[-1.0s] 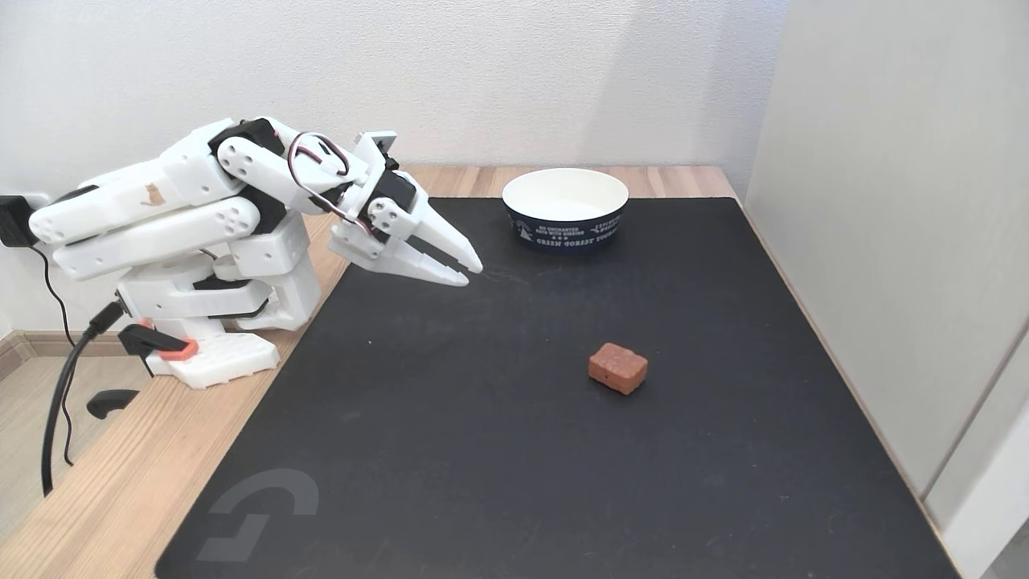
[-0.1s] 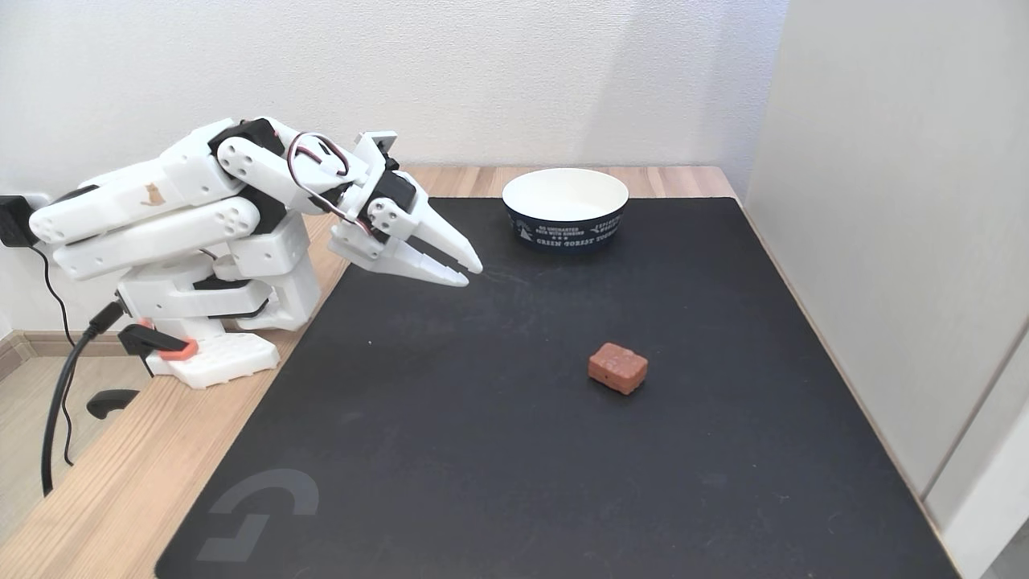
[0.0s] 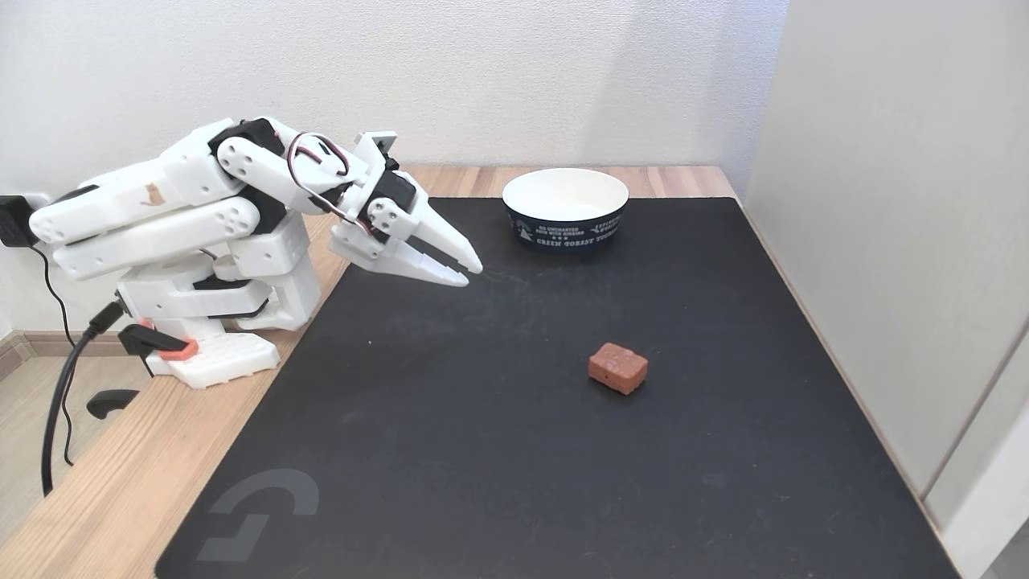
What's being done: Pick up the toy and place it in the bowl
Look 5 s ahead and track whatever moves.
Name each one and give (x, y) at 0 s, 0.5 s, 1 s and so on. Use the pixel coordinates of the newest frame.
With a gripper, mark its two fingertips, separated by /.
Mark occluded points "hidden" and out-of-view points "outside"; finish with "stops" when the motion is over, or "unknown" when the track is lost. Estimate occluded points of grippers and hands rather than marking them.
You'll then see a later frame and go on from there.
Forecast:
reddish-brown toy block: (617, 368) (617, 368) (617, 368) (617, 368) (617, 368) (617, 368) (617, 368) (620, 366) (624, 362) (622, 330) (617, 250)
gripper: (473, 281)/(475, 278) (476, 282)/(493, 260) (475, 277)/(507, 238) (460, 210)/(505, 165) (539, 265)/(601, 234) (590, 332)/(640, 301) (568, 363)/(622, 332) (604, 377)/(645, 342) (592, 396)/(631, 364) (591, 412)/(620, 392) (583, 417)/(590, 413)

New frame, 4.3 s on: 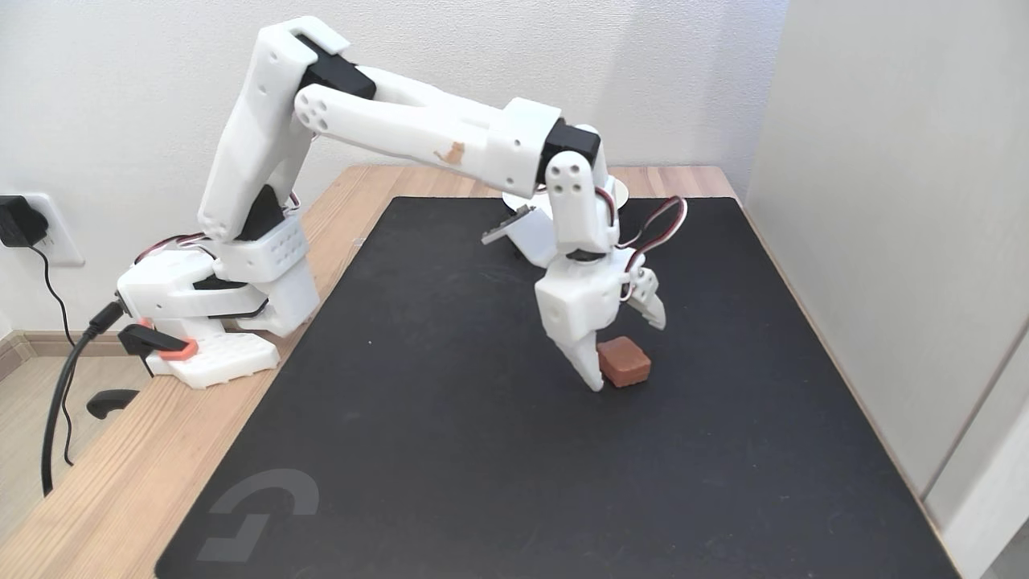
reddish-brown toy block: (624, 362) (619, 282) (613, 202) (608, 144) (598, 172) (589, 200) (582, 222) stops
gripper: (591, 410)/(634, 377) (583, 418)/(590, 414) (616, 351)/(622, 347) (606, 149)/(610, 143) (554, 175)/(558, 170) (562, 158)/(574, 143) (549, 142)/(550, 141) (503, 247)/(503, 247) (475, 280)/(475, 280) (471, 288)/(471, 288) unknown

